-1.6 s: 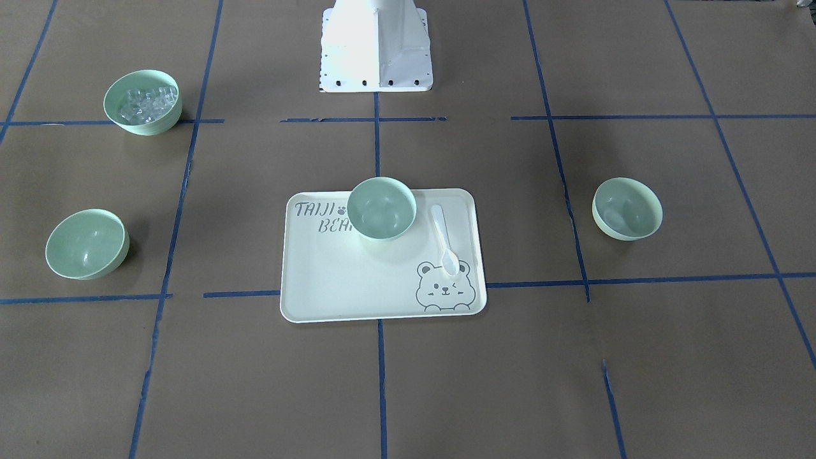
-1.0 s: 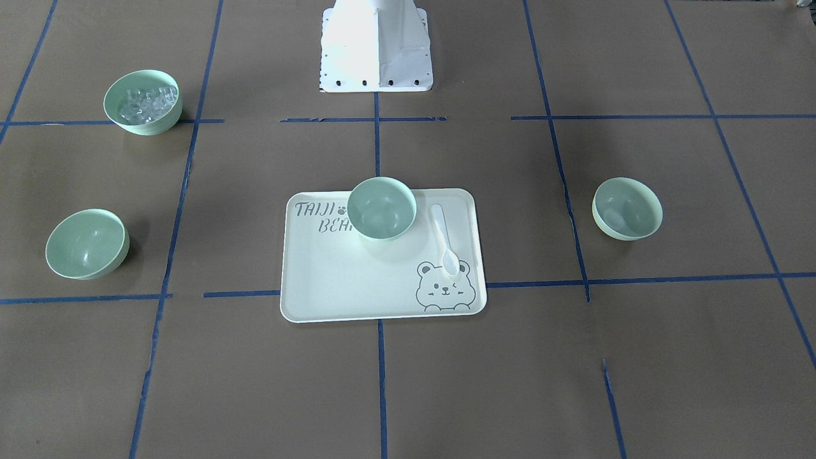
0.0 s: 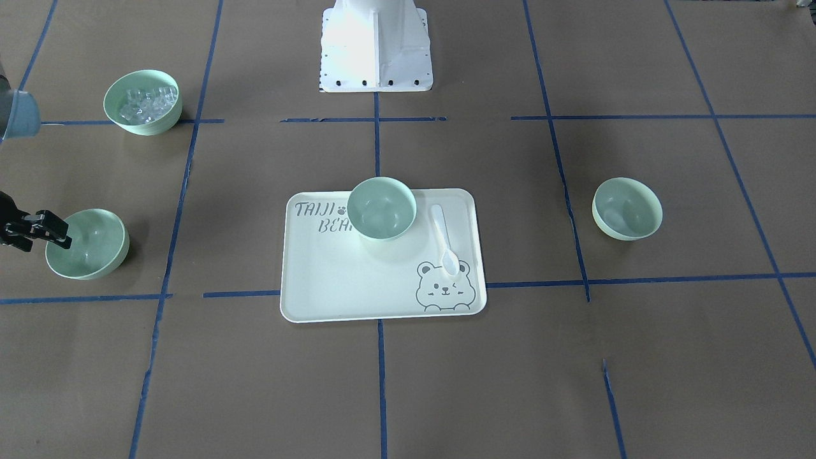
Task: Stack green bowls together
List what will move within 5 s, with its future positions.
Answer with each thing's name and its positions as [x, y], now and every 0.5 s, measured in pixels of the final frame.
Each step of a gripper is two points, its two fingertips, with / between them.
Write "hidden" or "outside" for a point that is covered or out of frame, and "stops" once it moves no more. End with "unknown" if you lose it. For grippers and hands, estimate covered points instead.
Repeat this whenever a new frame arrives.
green bowl: [87, 245] [117, 236] [147, 228] [262, 210] [369, 195] [376, 195] [380, 198] stops
robot's left gripper: outside outside outside outside outside outside outside outside outside/[793, 166] [745, 198]/[703, 191] [690, 208]/[648, 204]
robot's right gripper: [68, 246]/[29, 249] [66, 247]/[63, 247] [134, 228]/[132, 229] [282, 207]/[281, 207] [345, 191]/[343, 191] [350, 190]/[348, 190] [350, 192]/[348, 192] [350, 196]/[348, 196] [358, 203]/[324, 195] [262, 208]/[220, 200] [232, 212]/[189, 206]

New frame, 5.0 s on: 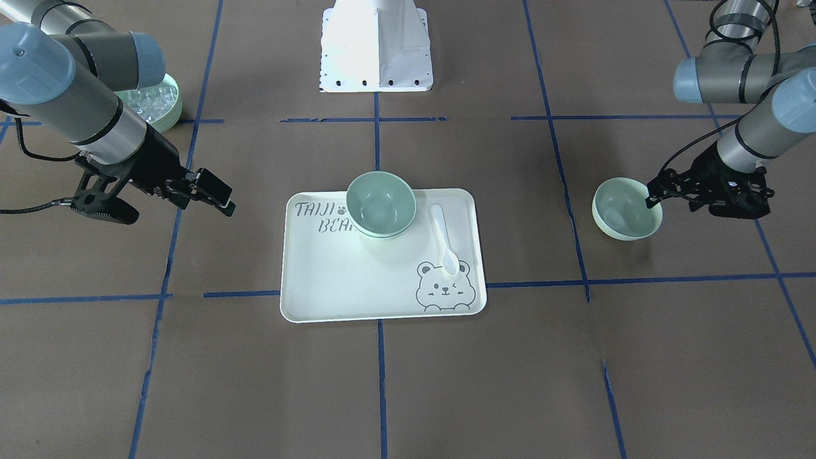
green bowl: [627, 209] [627, 209] [555, 204] [471, 198] [386, 193] [385, 195] stops
robot's left gripper: [690, 208]/[648, 204] [664, 213]/[643, 211] [631, 216]/[629, 216] [510, 208]/[508, 208] [420, 190]/[418, 190] [417, 191]/[415, 191] [427, 189]/[399, 189] [490, 189]/[444, 182] [665, 202]/[614, 187] [815, 203]/[757, 184] outside
robot's right gripper: [232, 212]/[189, 206] [231, 213]/[189, 207] [227, 215]/[185, 209] [164, 218]/[121, 214] [139, 219]/[95, 216] [138, 218]/[94, 215] [137, 217]/[94, 215] [94, 226]/[49, 225] outside outside outside

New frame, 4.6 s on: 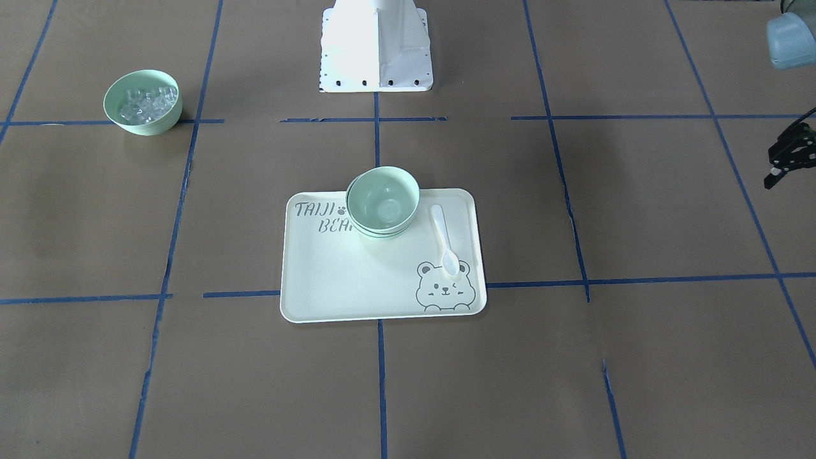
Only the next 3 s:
robot's left gripper: outside/[770, 184] outside outside outside outside stops

